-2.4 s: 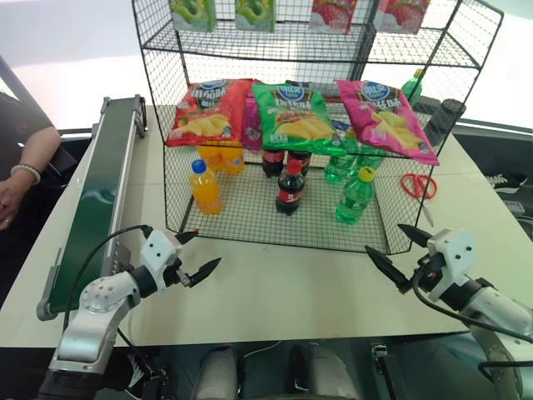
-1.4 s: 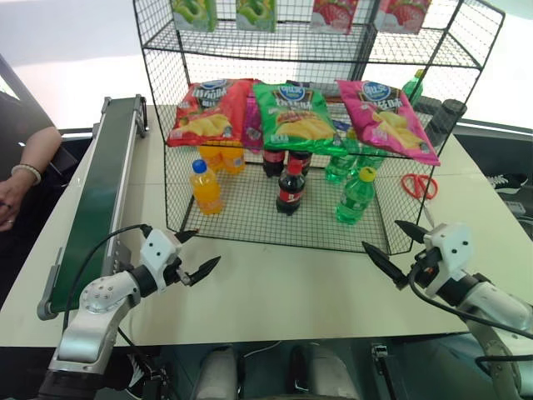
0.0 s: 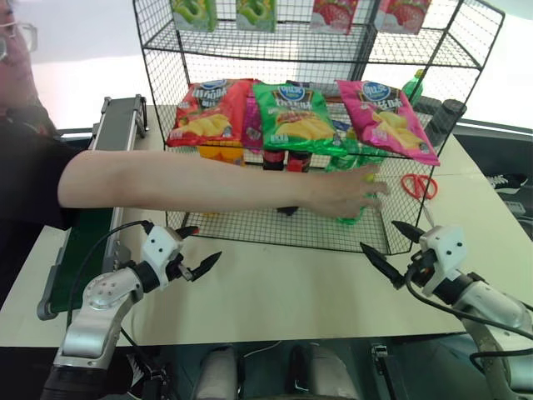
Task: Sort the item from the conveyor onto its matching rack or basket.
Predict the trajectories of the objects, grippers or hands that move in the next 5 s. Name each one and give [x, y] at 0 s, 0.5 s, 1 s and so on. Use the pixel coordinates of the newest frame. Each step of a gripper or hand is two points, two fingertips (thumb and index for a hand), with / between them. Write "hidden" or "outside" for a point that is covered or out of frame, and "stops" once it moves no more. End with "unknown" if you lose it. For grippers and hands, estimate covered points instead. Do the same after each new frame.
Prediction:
green soda bottle with yellow cap: [356, 197] [302, 180] [117, 108] [77, 83] [93, 89] [105, 96] [99, 107] [96, 118] [91, 132] [86, 146] [81, 161]
left gripper: [198, 227]/[222, 252] [197, 228]/[222, 253] [197, 233]/[222, 258] [185, 231]/[211, 254] [120, 223]/[156, 230] [67, 218]/[110, 212] [67, 220]/[108, 212] [62, 228]/[102, 218] stops
right gripper: [360, 242]/[391, 221] [361, 244]/[392, 223] [361, 248]/[392, 227] [355, 248]/[385, 226] [327, 244]/[354, 218] [296, 245]/[320, 216] [270, 259]/[291, 225] [266, 262]/[286, 228] [265, 261]/[286, 227] [264, 259]/[285, 226] [262, 257]/[283, 223]
hand on the left: outside outside [36, 210]/[45, 219] [19, 216]/[18, 237] [19, 212]/[12, 230] [19, 208]/[6, 226] [14, 212]/[3, 230] [5, 208]/[1, 224] stops
hand on the right: [378, 168]/[389, 191] [307, 142]/[313, 156] [95, 55]/[112, 49] [48, 69]/[63, 62] outside outside outside outside outside outside outside

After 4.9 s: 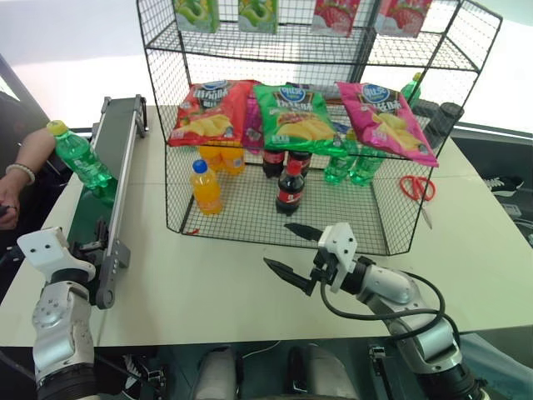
green soda bottle with yellow cap: [82, 157] [75, 176] [67, 196] [59, 211] [82, 197] [188, 203] [268, 223] [286, 225] [322, 217] [356, 204] [356, 197]
left gripper: [61, 227]/[102, 217] [60, 227]/[101, 219] [59, 227]/[100, 218] [56, 226]/[93, 217] [76, 210]/[117, 204] [177, 210]/[210, 222] [258, 221]/[276, 250] [276, 221]/[289, 256] [266, 214]/[284, 246] [258, 211]/[282, 240] [261, 212]/[283, 242]
right gripper: [263, 258]/[284, 225] [261, 255]/[283, 221] [260, 253]/[282, 219] [260, 253]/[281, 219] [264, 252]/[285, 218] [264, 248]/[283, 213] [265, 244]/[285, 209] [270, 238]/[291, 210] [306, 224]/[333, 211] [341, 203]/[372, 202] [337, 196]/[375, 194]

